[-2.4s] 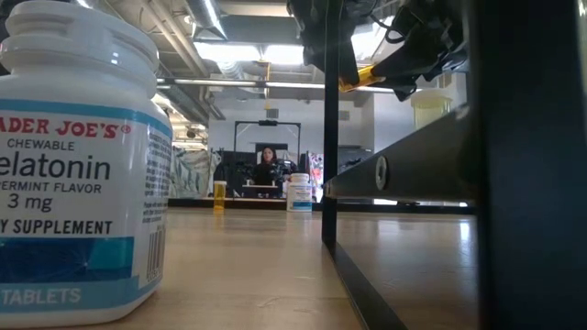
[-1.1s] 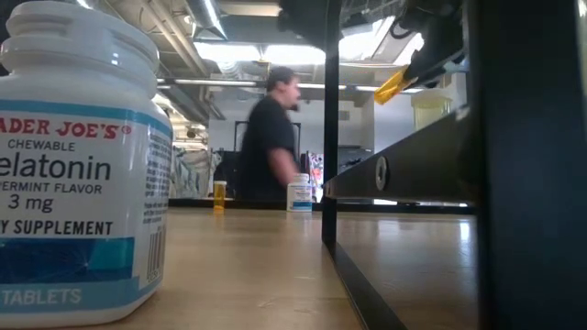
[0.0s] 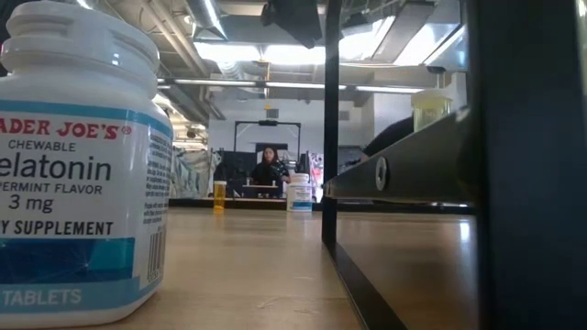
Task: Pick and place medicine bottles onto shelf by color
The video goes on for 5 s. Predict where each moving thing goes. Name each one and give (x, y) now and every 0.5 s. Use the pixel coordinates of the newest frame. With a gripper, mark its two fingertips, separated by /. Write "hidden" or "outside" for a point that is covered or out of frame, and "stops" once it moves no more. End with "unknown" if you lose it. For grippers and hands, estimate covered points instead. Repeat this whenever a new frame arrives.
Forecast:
robot's left gripper: (315, 47)/(322, 40) (310, 50)/(315, 44) (310, 50)/(316, 43) (311, 49)/(316, 42) (311, 49)/(316, 42) (318, 36)/(321, 23) outside outside outside outside outside

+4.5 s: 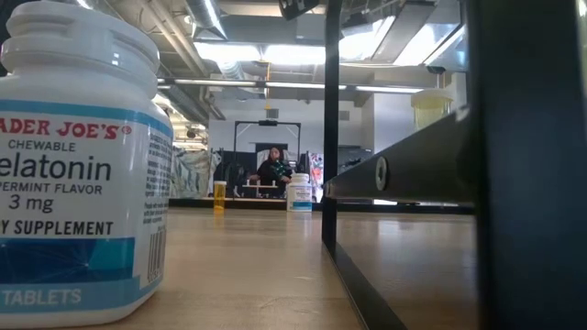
robot's left gripper: outside outside (246, 17)/outside outside outside outside outside stops

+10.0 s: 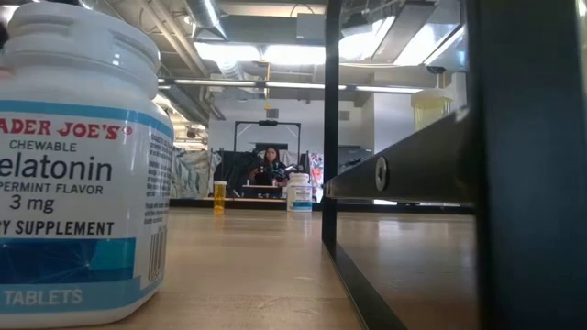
pink pill bottle: (6, 60) hidden (236, 152) (267, 174) (263, 197) (261, 197) (266, 197) (277, 194) (280, 176) (260, 198) (254, 197)
robot's left gripper: outside (156, 155)/(159, 157) (249, 173)/(252, 172) (264, 204)/(267, 204) (264, 218)/(267, 218) (262, 217)/(266, 218) (262, 215)/(269, 214) (281, 196)/(287, 194) (284, 172)/(290, 169) (266, 193)/(272, 192) (261, 198)/(267, 198)

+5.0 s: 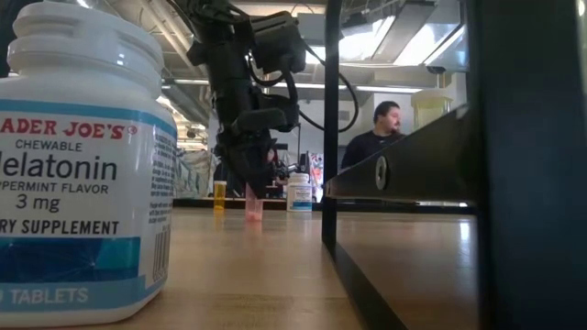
robot's left gripper: (261, 198)/(267, 198) (260, 198)/(267, 198) (260, 199)/(266, 198) (259, 199)/(266, 198) (244, 199)/(252, 199) (223, 153)/(231, 147) (206, 85)/(210, 72) (178, 50)/(179, 28) (173, 30)/(177, 5) (188, 41)/(198, 21) (186, 44)/(197, 24)
robot's right gripper: outside outside outside outside outside outside outside outside outside outside (293, 1)/(290, 17)

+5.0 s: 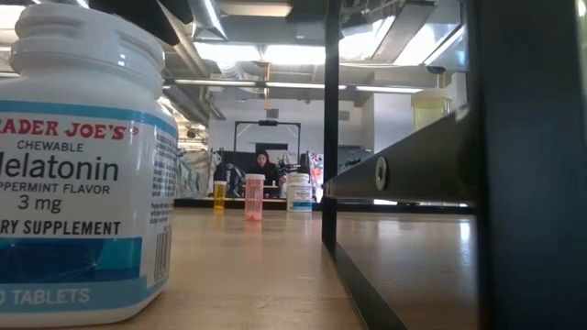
pink pill bottle: (254, 197) (254, 197) (254, 197) (254, 197) (252, 197) (251, 197) (247, 197) (246, 197) (260, 164) (312, 89) (401, 32)
robot's left gripper: (186, 44)/(197, 24) (181, 33)/(193, 10) (180, 20)/outside (180, 20)/outside (180, 19)/outside (180, 20)/outside (180, 20)/outside (180, 19)/outside (180, 19)/outside (180, 19)/outside (194, 3)/outside
robot's right gripper: (293, 1)/(290, 17) (269, 111)/(267, 117) (256, 152)/(256, 155) (254, 156)/(254, 159) (254, 177)/(253, 179) (255, 179)/(253, 180) (253, 182)/(251, 183) (243, 184)/(243, 184) (260, 147)/(261, 149) (310, 73)/(308, 80) (402, 10)/(399, 22)

